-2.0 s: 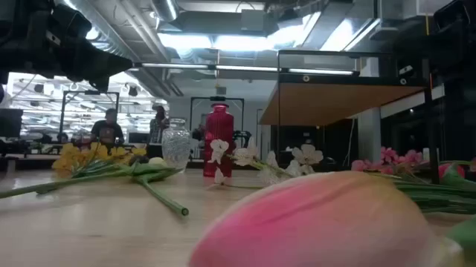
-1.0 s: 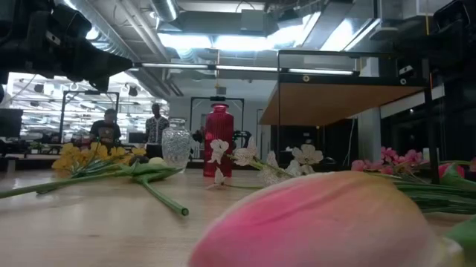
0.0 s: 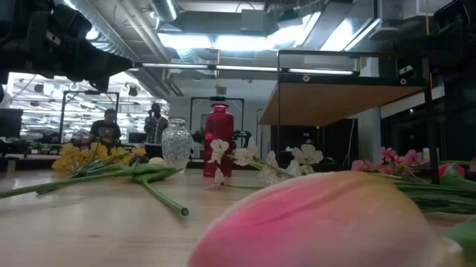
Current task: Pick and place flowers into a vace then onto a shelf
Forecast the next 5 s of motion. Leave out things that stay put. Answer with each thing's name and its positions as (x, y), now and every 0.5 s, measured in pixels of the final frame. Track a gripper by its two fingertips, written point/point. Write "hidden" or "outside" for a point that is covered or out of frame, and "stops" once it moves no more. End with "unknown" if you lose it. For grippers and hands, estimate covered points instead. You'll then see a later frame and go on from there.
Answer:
robot's left gripper: (131, 66)/(131, 66) (131, 66)/(131, 66) (131, 66)/(131, 65) (131, 66)/(131, 65) (131, 64)/(131, 64) (136, 65)/(136, 65) (146, 57)/(146, 57) (159, 62)/(159, 61) (164, 56)/(164, 56) (164, 60)/(164, 60) (164, 61)/(164, 60)
robot's right gripper: (401, 37)/(398, 39) (401, 37)/(398, 39) (401, 37)/(398, 39) (401, 37)/(398, 39) (400, 37)/(398, 39) (386, 32)/(385, 34) (382, 32)/(380, 34) (381, 34)/(380, 36) (382, 24)/(381, 26) (369, 19)/(369, 20) (368, 22)/(368, 22)

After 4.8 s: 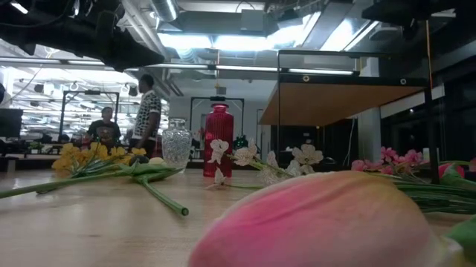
robot's left gripper: (164, 61)/(164, 61) (164, 61)/(164, 60) (164, 61)/(164, 60) (163, 62)/(163, 62) (164, 60)/(164, 60) (155, 38)/(155, 38) (144, 25)/(143, 25) stops
robot's right gripper: (364, 11)/(364, 12) (369, 24)/(369, 24) (358, 25)/(358, 25) (353, 10)/(353, 10) outside outside outside (396, 1)/(394, 4) outside/(389, 19) (441, 53)/(411, 84) outside/(444, 126)

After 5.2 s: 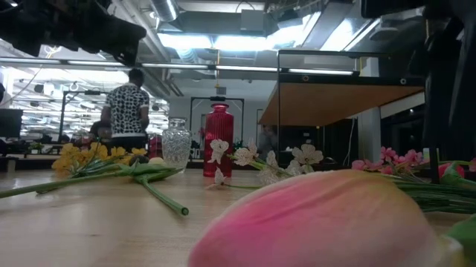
white flower bunch: (327, 179) (327, 179) (327, 179) (318, 178) (294, 159) (275, 56) (309, 26) (323, 32) (307, 28) (291, 26) (274, 30)
pale pink and yellow tulip: (327, 226) (327, 226) (328, 226) (328, 225) (309, 225) stops
deep pink tulip: (456, 176) hidden hidden hidden hidden (445, 175) stops
robot's left gripper: (144, 33)/(144, 33) (144, 34)/(144, 34) (144, 34)/(144, 34) (144, 34)/(144, 34) (144, 34)/(144, 34) (144, 34)/(144, 34) (144, 34)/(144, 34) (144, 34)/(144, 34) (147, 21)/(147, 20) (158, 17)/(148, 6) (182, 3)/outside
robot's right gripper: outside/(447, 141) outside/(453, 191) outside/(455, 213) (463, 215)/(462, 215) (427, 170)/(426, 171) (360, 58)/(360, 58) (296, 17)/(295, 18) outside outside outside outside

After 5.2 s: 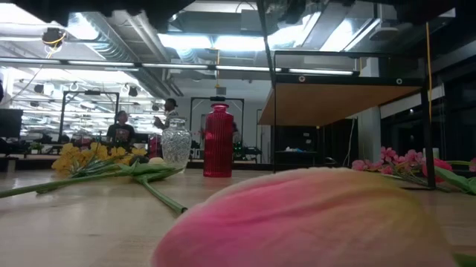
white flower bunch: (266, 33) (261, 33) (256, 34) (250, 35) (246, 36) (243, 36) (239, 39) (206, 31) (189, 33) (208, 33) (217, 40)
robot's left gripper: outside outside outside outside outside outside outside outside outside outside (220, 2)/(220, 2)

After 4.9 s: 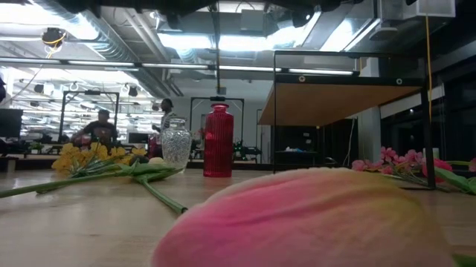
white flower bunch: (216, 39) (220, 44) (224, 53) (219, 58) (218, 63) (219, 66) stops
robot's left gripper: outside (225, 17)/(225, 17) (232, 34)/(232, 33) (223, 40)/(223, 40) (226, 54)/(226, 54) (225, 65)/(226, 62) (216, 81)/(219, 76) (192, 66)/(192, 64) (172, 40)/(170, 40) (154, 31)/(154, 31) (155, 55)/(155, 55)

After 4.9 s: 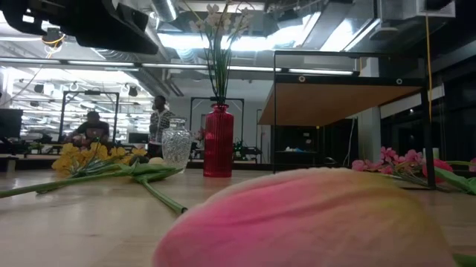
deep pink tulip: (448, 176) (448, 176) (448, 176) (448, 176) (448, 176) (448, 176) (448, 176) (448, 176) (434, 176) (435, 164) (429, 100)

